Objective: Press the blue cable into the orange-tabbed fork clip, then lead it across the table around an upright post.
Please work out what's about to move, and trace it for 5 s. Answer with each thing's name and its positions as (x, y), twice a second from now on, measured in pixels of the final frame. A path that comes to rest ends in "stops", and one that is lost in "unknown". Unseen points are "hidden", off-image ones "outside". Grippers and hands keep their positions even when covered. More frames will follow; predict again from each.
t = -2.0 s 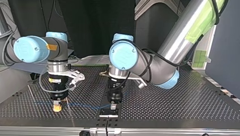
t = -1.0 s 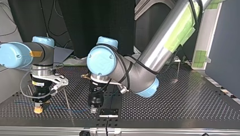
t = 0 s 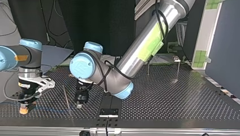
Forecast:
blue cable: (95, 90) (95, 89) (94, 87) (94, 87) (95, 86) (97, 86) (99, 86) stops
robot's left gripper: (79, 107) (82, 104) (81, 101) (84, 93) (84, 93) (87, 92) stops
robot's right gripper: (28, 108) (29, 108) (33, 106) (33, 103) (37, 100) (45, 95) (49, 90) (57, 83) (57, 75) (62, 70) (61, 67)

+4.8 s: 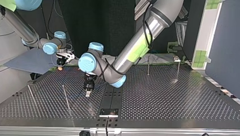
robot's left gripper: (88, 93) (88, 93) (88, 93) (88, 93) (88, 93) (87, 91) (91, 87) (98, 83) (99, 82) (95, 83) (86, 82)
robot's right gripper: (62, 67) (59, 64) (63, 59) (63, 57) stops

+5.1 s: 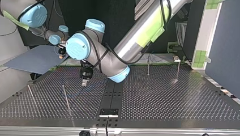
robot's left gripper: (85, 81) (77, 84) (72, 84) (72, 84) (75, 83) (78, 84) (78, 84) (78, 84) (79, 85) (79, 85) (84, 87)

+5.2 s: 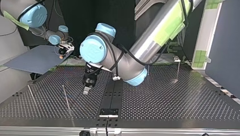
robot's left gripper: (87, 90) (89, 92) (91, 92) (95, 90) (101, 85) (105, 78) (110, 72) (118, 64) (123, 55) (126, 47) (127, 39)

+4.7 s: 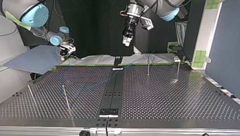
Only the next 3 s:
robot's left gripper: (126, 44) (129, 36) (132, 32) stops

